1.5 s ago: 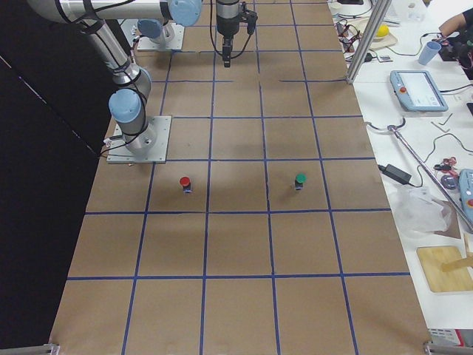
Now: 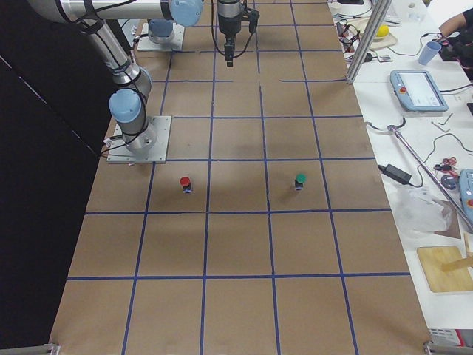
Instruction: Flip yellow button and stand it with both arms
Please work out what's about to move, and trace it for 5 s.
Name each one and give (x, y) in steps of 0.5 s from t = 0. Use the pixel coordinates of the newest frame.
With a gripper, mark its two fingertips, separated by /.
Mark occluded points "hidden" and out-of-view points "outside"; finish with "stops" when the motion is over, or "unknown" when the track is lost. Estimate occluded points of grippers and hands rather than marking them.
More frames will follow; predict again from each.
robot's left gripper: outside outside outside outside/(240, 5) (249, 3)/(241, 9) (250, 5)/(242, 11) (250, 6)/(242, 12) (248, 8)/(242, 12) (248, 8)/(244, 11) (252, 7)/(249, 10) (254, 17)/(252, 16)
robot's right gripper: (232, 52)/(230, 67) (233, 52)/(230, 67) (234, 53)/(232, 68) (235, 54)/(233, 69) (237, 54)/(234, 69) (237, 54)/(235, 69) (241, 55)/(239, 69) (240, 54)/(238, 69) (237, 51)/(235, 66) (236, 48)/(233, 63) (237, 42)/(231, 58)

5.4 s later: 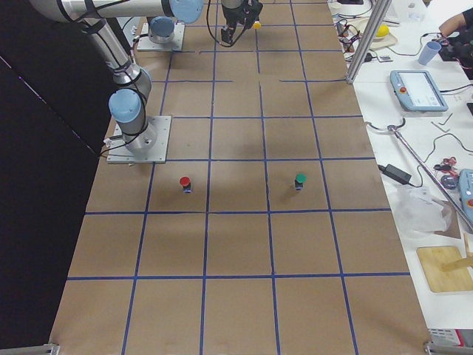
yellow push button: (256, 24) hidden hidden hidden hidden hidden hidden (260, 9) stops
robot's left gripper: (257, 21)/(257, 16) (259, 15)/(260, 7) (260, 7)/outside stops
robot's right gripper: (242, 26)/(231, 44) (246, 11)/(231, 28) (257, 4)/(240, 20) (272, 3)/(254, 17) (267, 4)/(249, 17) (265, 6)/(247, 19) (263, 4)/(245, 17) (263, 2)/(246, 15) (259, 2)/(249, 10) stops

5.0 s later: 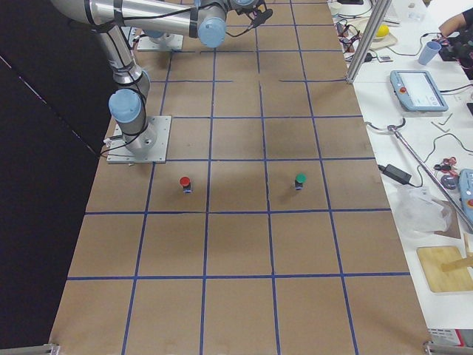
yellow push button: (261, 8) (261, 9) (261, 9) hidden hidden hidden hidden hidden hidden hidden (256, 93)
robot's left gripper: (256, 7)/outside (257, 7)/outside (257, 7)/outside (257, 7)/outside (257, 6)/outside (257, 7)/outside (257, 6)/outside (256, 9)/outside (257, 13)/outside (259, 17)/(259, 15) outside/(259, 5)
robot's right gripper: (258, 4)/(251, 9) (258, 4)/(251, 10) (263, 0)/(246, 13) (263, 1)/(245, 14) (261, 5)/(246, 15) (258, 6)/(249, 13) (258, 6)/(249, 12) (259, 7)/(251, 13) (268, 17)/(260, 22) (270, 56)/(262, 63) (256, 95)/(251, 102)

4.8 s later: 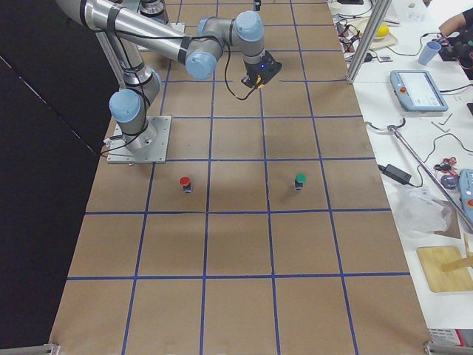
yellow push button: (258, 83) (253, 105) (248, 126) (245, 147) (245, 161) (243, 169) (241, 176) (240, 180) stops
robot's left gripper: (260, 10)/(259, 13) outside outside outside outside stops
robot's right gripper: (262, 79)/(256, 86) (252, 105)/(248, 113) (249, 124)/(250, 132) (246, 139)/(252, 145) (244, 156)/(253, 159) (241, 167)/(250, 170) (239, 174)/(248, 175) (239, 175)/(248, 176) (237, 173)/(250, 175) (233, 170)/(253, 175) (228, 151)/(245, 164)

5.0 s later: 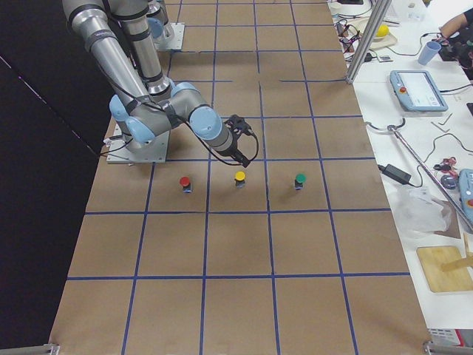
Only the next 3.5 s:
robot's right gripper: (228, 149)/(244, 163) (233, 124)/(240, 143) (241, 101)/(239, 121) (242, 83)/(237, 101) (238, 57)/(230, 73) (235, 52)/(228, 66) (232, 53)/(225, 66) (237, 50)/(228, 63)

